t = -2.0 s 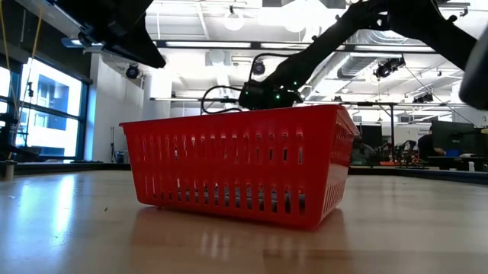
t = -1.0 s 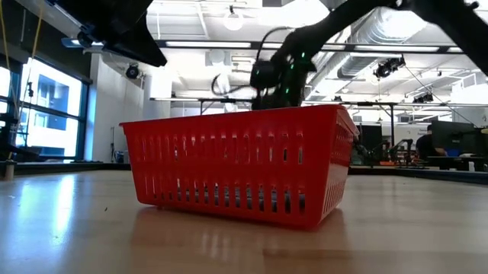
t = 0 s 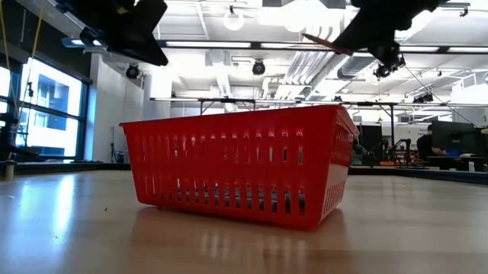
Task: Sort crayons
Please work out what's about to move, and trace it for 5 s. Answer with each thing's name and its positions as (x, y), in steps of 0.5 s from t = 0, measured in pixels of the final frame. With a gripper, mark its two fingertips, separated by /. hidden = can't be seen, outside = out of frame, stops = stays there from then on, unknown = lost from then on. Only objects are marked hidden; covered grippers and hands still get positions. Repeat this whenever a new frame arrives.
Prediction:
red crayon: (327, 44) (381, 18) hidden hidden hidden hidden hidden hidden hidden hidden hidden
robot's left gripper: (163, 63)/(167, 62) (167, 51)/(172, 51) (167, 39)/(172, 38) (168, 38)/(173, 38) (168, 38)/(173, 38) (168, 38)/(173, 38) (168, 38)/(173, 38) (172, 51)/(177, 51) (173, 54)/(177, 54) (174, 61)/(178, 62) (174, 63)/(178, 64)
robot's right gripper: (336, 50)/(336, 50) (390, 25)/(390, 25) outside outside outside outside outside outside (416, 126)/(413, 129) (332, 125)/(330, 129) (306, 170)/(305, 173)

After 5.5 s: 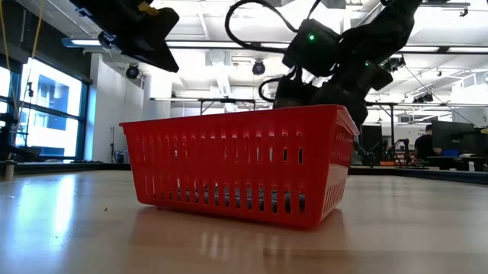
dark crayon: hidden hidden hidden (268, 94) (258, 77) (266, 91) hidden (273, 65) (272, 52) (271, 35) (270, 33)
robot's left gripper: (174, 69)/(178, 69) (174, 70)/(178, 70) (174, 69)/(178, 70) (175, 64)/(179, 65) (173, 46)/(178, 47) (192, 83)/(197, 85) (247, 73)/(250, 73) (233, 64)/(235, 62) (244, 35)/(245, 30) (261, 20)/(264, 7) (270, 20)/(274, 9)
robot's right gripper: (288, 182)/(286, 184) (288, 192)/(286, 191) (290, 190)/(290, 190) (283, 128)/(283, 128) (253, 61)/(253, 61) (267, 93)/(267, 93) (284, 114)/(284, 114) (270, 74)/(270, 74) (269, 40)/(269, 40) (269, 37)/(269, 37) (269, 34)/(269, 34)

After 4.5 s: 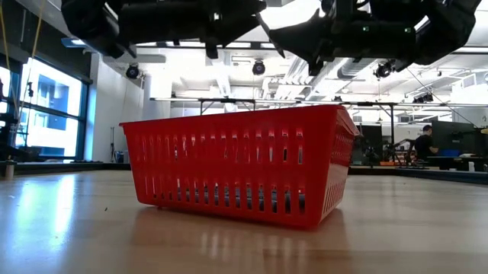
dark crayon: (271, 35) (270, 33) (270, 34) (247, 44) hidden hidden hidden hidden hidden hidden hidden
robot's left gripper: (261, 20)/(264, 7) (270, 20)/(274, 9) (270, 19)/(270, 19) (264, 32)/(264, 32) (164, 36)/(164, 34) outside outside outside outside (172, 108)/(173, 103) (218, 154)/(219, 153)
robot's right gripper: (269, 37)/(269, 37) (269, 34)/(269, 34) (269, 34)/(269, 35) (273, 48)/(274, 58) (305, 70)/(307, 78) (306, 78)/(309, 84) (306, 79)/(309, 85) (307, 79)/(309, 85) (305, 93)/(309, 100) (308, 127)/(311, 128) (372, 147)/(371, 144)

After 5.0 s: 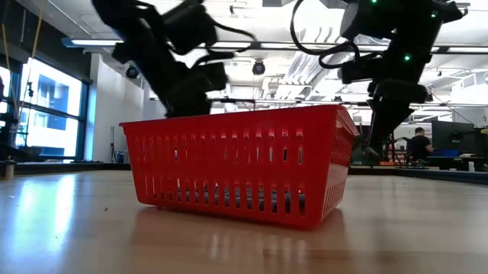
robot's left gripper: (218, 154)/(219, 153) (238, 154)/(242, 153) (235, 156)/(244, 153) (228, 167)/(238, 164) (224, 193)/(234, 190) (209, 196)/(209, 196) (221, 181)/(221, 181) (235, 133)/(235, 133) outside outside outside
robot's right gripper: (372, 147)/(371, 144) (382, 148)/(380, 145) (409, 148)/(405, 142) (414, 146)/(409, 139) (412, 146)/(406, 139) (413, 146)/(406, 139) (412, 146)/(406, 139) (413, 147)/(408, 140) (392, 146)/(390, 141) (376, 144)/(378, 140) (371, 143)/(374, 139)

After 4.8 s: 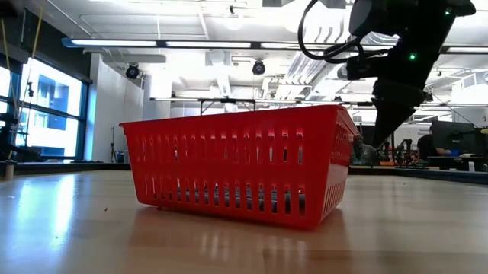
robot's left gripper: outside outside outside outside outside (30, 5)/outside (197, 62)/(201, 55) (210, 63)/(213, 59) (216, 52)/(218, 48) (219, 42)/(222, 38) (219, 43)/(221, 40)
robot's right gripper: (375, 144)/(377, 140) (364, 141)/(367, 138) (356, 138)/(358, 135) (354, 137)/(357, 134) (355, 137)/(357, 134) (330, 124)/(331, 122) (319, 136)/(319, 135) (288, 169)/(285, 167) (277, 178)/(272, 174) (270, 188)/(266, 184) (269, 194)/(266, 191)

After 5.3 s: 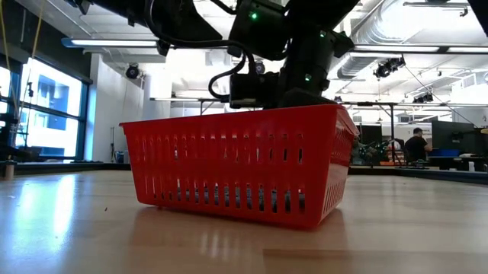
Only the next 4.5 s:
orange crayon: hidden hidden hidden hidden (434, 10) (462, 42) hidden hidden hidden hidden
robot's left gripper: (219, 43)/(221, 40) (218, 46)/(220, 43) (217, 48)/(219, 45) (216, 50)/(218, 47) stops
robot's right gripper: (273, 195)/(272, 195) (284, 184)/(284, 184) (290, 129)/(289, 129) (318, 85)/(317, 85) outside (471, 52)/(471, 53) outside outside outside (486, 18)/(459, 40)

